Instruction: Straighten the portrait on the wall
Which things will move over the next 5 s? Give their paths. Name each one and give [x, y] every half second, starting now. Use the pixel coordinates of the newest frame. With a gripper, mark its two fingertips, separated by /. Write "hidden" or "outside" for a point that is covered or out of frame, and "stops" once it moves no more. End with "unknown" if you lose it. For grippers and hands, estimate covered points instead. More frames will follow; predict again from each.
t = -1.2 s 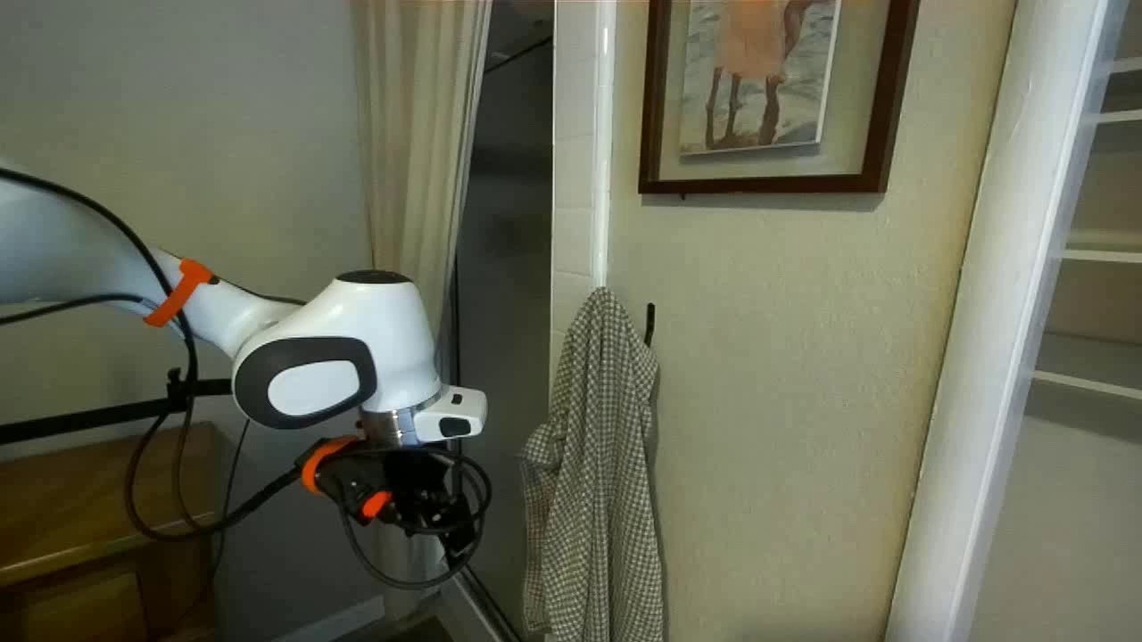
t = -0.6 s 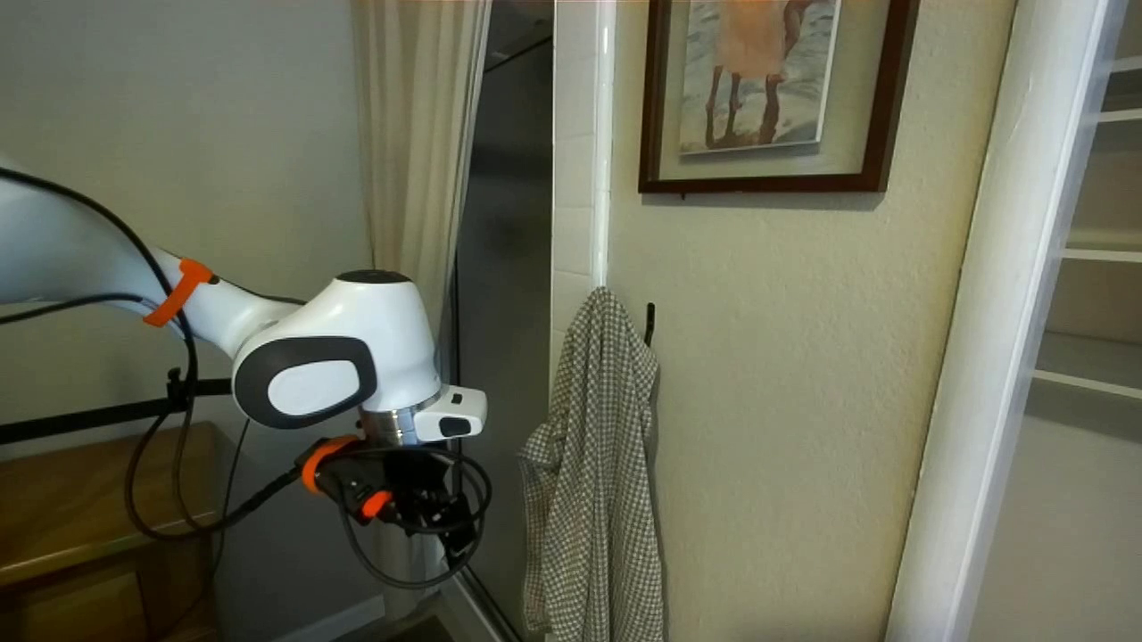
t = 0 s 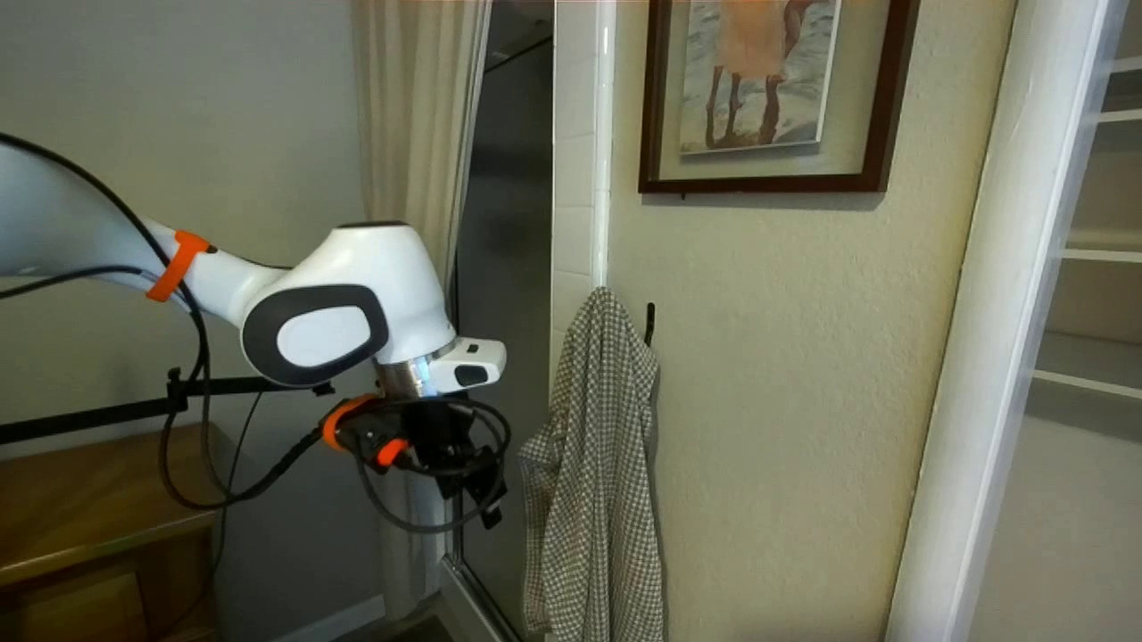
gripper: [493, 522]/[454, 497] [539, 394]/[510, 386] [556, 248]/[542, 265] [563, 238]/[548, 258] [564, 236]/[550, 255] [586, 210]/[570, 226] [606, 179]/[585, 189] [627, 172]/[604, 174] [648, 182]/[626, 177] [658, 192]/[637, 182] [667, 192]/[647, 182]

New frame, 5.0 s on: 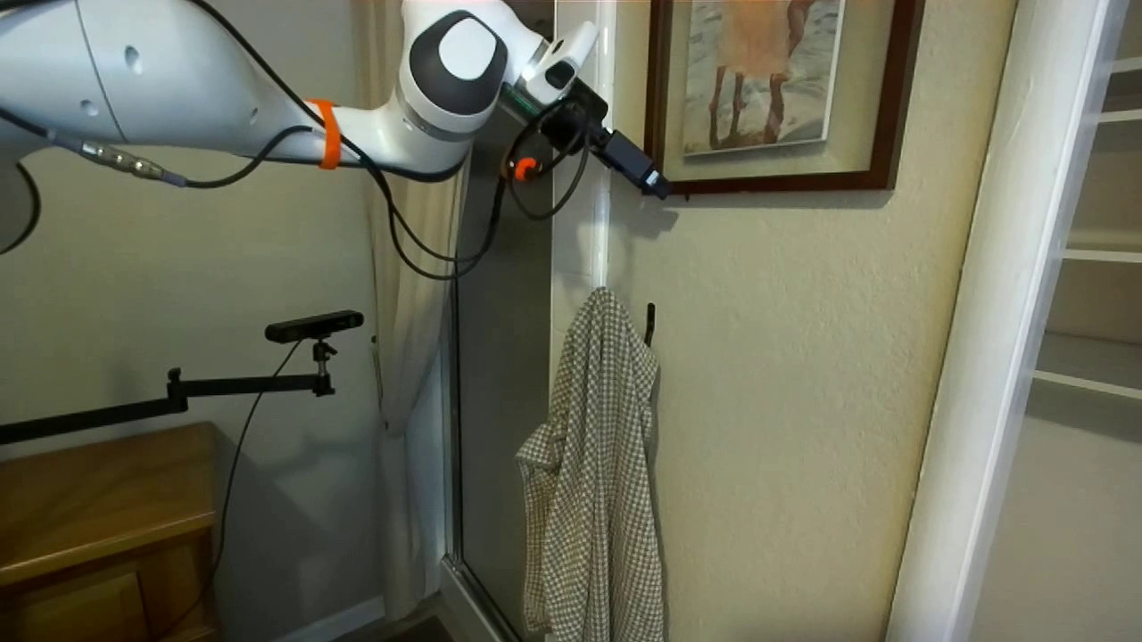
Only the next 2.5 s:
gripper: [667, 192]/[647, 182] [667, 191]/[647, 183] [632, 215]/[607, 208] [587, 220]/[554, 227] [534, 189]/[493, 208] [471, 159]/[434, 186]

